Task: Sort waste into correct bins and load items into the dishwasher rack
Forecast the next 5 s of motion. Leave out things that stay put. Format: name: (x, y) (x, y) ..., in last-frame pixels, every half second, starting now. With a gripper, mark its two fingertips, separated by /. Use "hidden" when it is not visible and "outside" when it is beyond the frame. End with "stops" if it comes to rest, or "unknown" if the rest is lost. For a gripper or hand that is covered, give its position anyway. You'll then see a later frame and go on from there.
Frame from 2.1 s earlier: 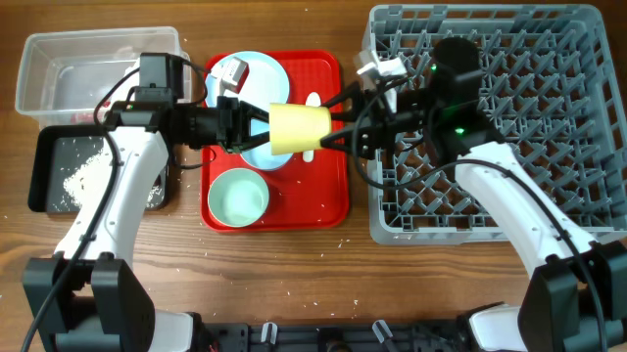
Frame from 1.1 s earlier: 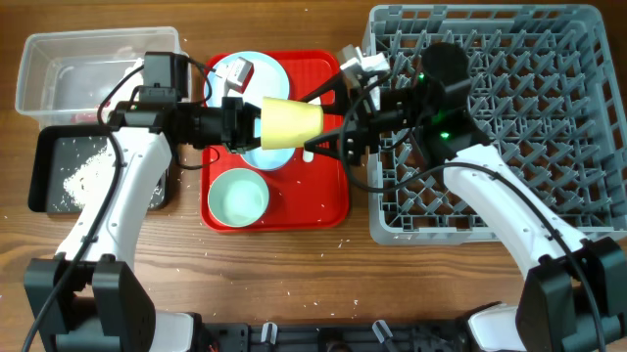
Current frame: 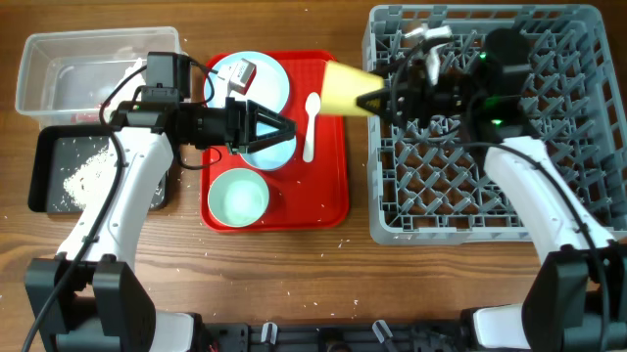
yellow cup: (351, 90) (393, 138) (434, 185) (436, 190) (435, 190) (435, 190) (435, 190) (435, 190) (438, 192) (446, 199) (446, 199)
light blue bowl: (267, 143) (267, 143) (267, 143) (267, 143) (287, 126) (310, 106) (360, 68) (454, 10) (447, 30) (426, 45) (414, 79)
robot's left gripper: (293, 131)/(295, 127) (270, 131)/(281, 127) (255, 131)/(268, 127) (252, 131)/(268, 127) (169, 131)/(187, 120) (144, 142)/(168, 127) stops
robot's right gripper: (358, 99)/(358, 83) (411, 116)/(436, 123) (435, 182)/(465, 191) (431, 134)/(476, 145) (293, 121)/(320, 121) (301, 141)/(301, 141) (442, 70)/(442, 70) (467, 8)/(468, 8) (456, 21)/(457, 21) (438, 28)/(442, 25) (396, 38)/(405, 30)

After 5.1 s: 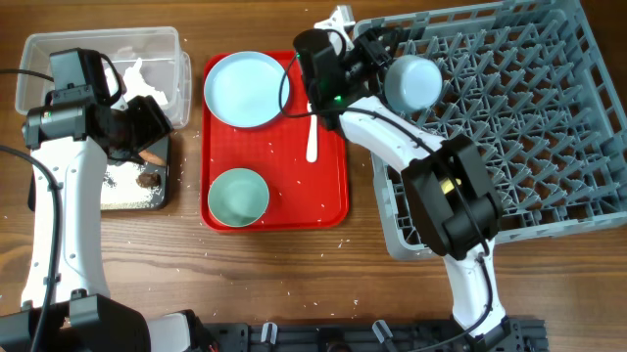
white plastic spoon: (312, 126) (312, 126) (312, 126) (312, 126) (311, 126) (310, 126) (309, 125) (336, 131) (435, 123) (440, 162) hidden
robot's left gripper: (140, 141)/(169, 122) (139, 139)/(169, 121) (139, 139)/(169, 121) (139, 140)/(169, 120) (138, 140)/(170, 120) (136, 140)/(171, 118) (136, 140)/(171, 118) (135, 141)/(172, 117) (134, 141)/(172, 117) (134, 141)/(172, 117) (119, 145)/(158, 118)
robot's right gripper: (390, 39)/(400, 29) (315, 91)/(341, 70) (339, 87)/(362, 82) (344, 81)/(366, 77) (332, 90)/(355, 86) (303, 114)/(317, 114) (309, 121)/(312, 122) (312, 116)/(313, 116) (467, 108)/(468, 109) (435, 109)/(461, 131) (290, 140)/(322, 138)

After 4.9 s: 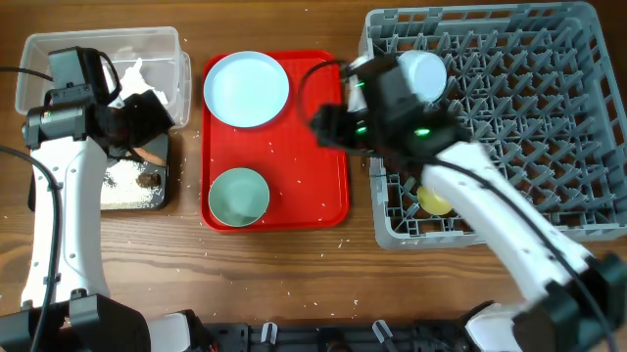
mint green bowl: (238, 197) (238, 197) (246, 189) (373, 124) (448, 95) (427, 105) (414, 111) hidden (399, 143) stops
light blue plate: (247, 89) (247, 89) (247, 89) (247, 89) (247, 89) (247, 89) (247, 89) (247, 89) (247, 89) (254, 109) (304, 108)
robot's left gripper: (129, 141)/(167, 117) (98, 156)/(136, 123) stops
robot's right gripper: (312, 124)/(346, 123) (262, 183)/(281, 179) (276, 184)/(276, 184) (443, 106)/(443, 106) (461, 103)/(461, 103) (440, 114)/(441, 114) (390, 147)/(430, 124) (263, 69)/(305, 54) (270, 107)/(296, 112) (298, 130)/(303, 130) (312, 112)/(313, 112)

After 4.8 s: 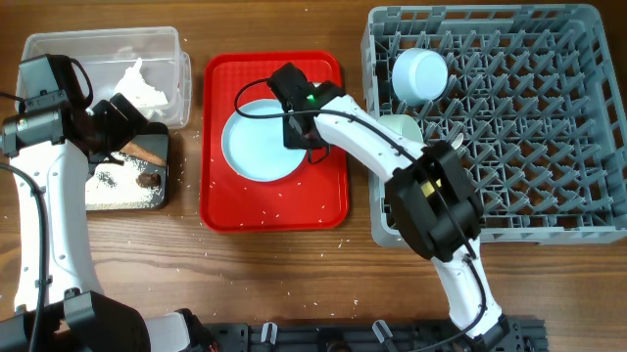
light blue plate: (265, 140) (363, 60) (521, 61) (507, 59) (489, 65) (486, 100) stops
robot's right gripper: (307, 138)/(308, 138) (430, 63)/(430, 63) (554, 75)/(554, 75) (531, 61)/(532, 61) (540, 37)/(541, 37) (516, 65)/(529, 57) (486, 80)/(563, 63) (441, 131)/(510, 101) (435, 180)/(489, 168) (432, 185)/(486, 174) (432, 185)/(486, 173)

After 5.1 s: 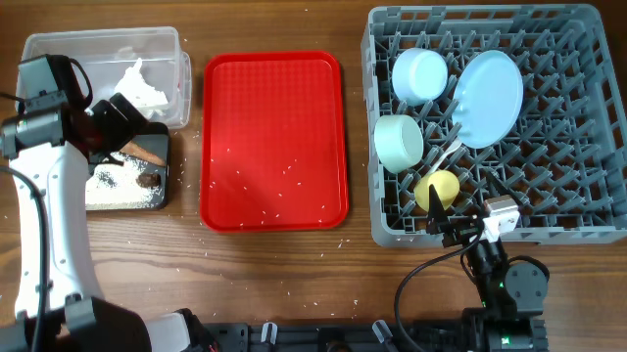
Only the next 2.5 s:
robot's left gripper: (96, 157)/(137, 122) (135, 133)/(186, 120) (159, 180)/(207, 178) (166, 188)/(212, 184) stops

